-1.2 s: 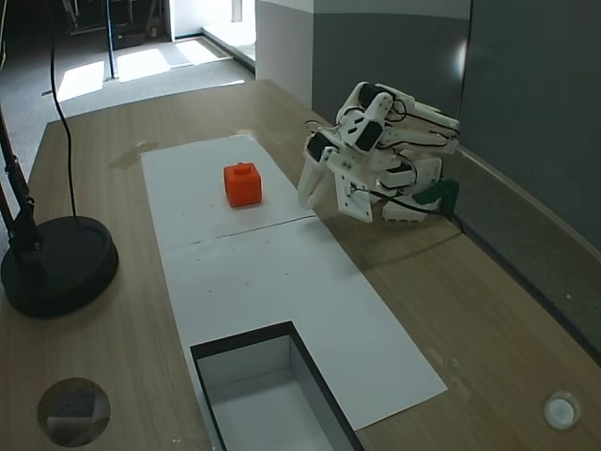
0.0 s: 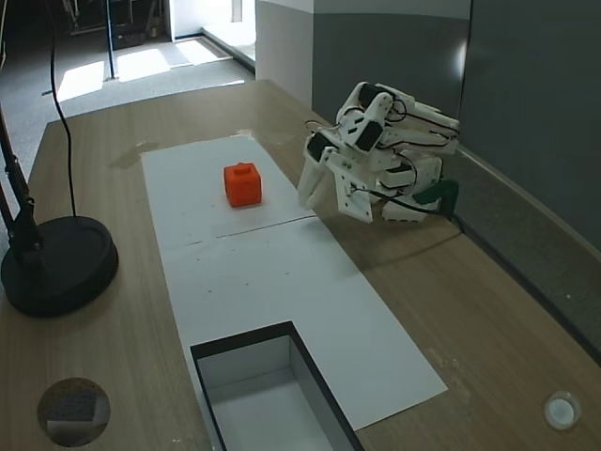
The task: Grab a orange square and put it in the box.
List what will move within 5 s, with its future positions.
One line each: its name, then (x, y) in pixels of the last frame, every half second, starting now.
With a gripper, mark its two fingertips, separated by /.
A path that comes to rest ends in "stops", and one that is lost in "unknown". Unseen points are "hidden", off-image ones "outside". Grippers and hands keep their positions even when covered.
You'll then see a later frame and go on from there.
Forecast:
orange cube: (242, 185) (242, 185) (242, 185) (242, 185) (242, 185) (242, 185) (242, 185) (246, 185) (293, 149) (314, 160) (296, 244)
white robot gripper: (301, 206)/(307, 209) (301, 206)/(307, 209) (266, 136)/(287, 164) (228, 112)/(266, 144) (211, 154)/(257, 169) (215, 170)/(259, 182) (215, 181)/(259, 189) (228, 191)/(260, 193) (281, 157)/(302, 159) (305, 172)/(321, 172) (285, 262)/(304, 257)

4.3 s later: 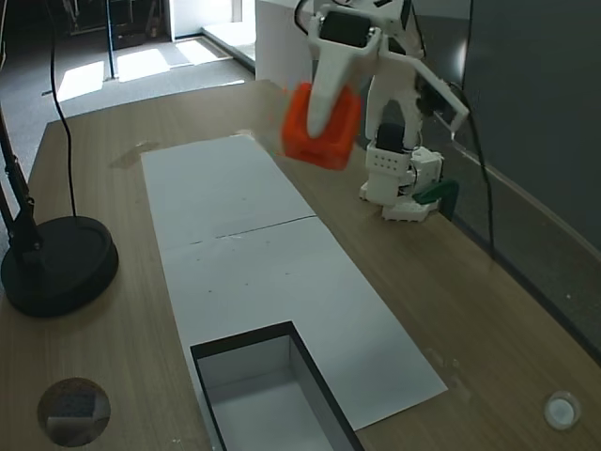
orange cube: (321, 127) (303, 211) (285, 294) (277, 333) (267, 419) (263, 410) (254, 418) stops
white robot gripper: (313, 136)/(328, 138) (293, 226)/(311, 223) (273, 316)/(294, 307) (264, 334)/(288, 326) (250, 322)/(279, 323) (227, 289)/(238, 290) outside outside outside (265, 105)/(266, 113) (266, 187)/(269, 193)

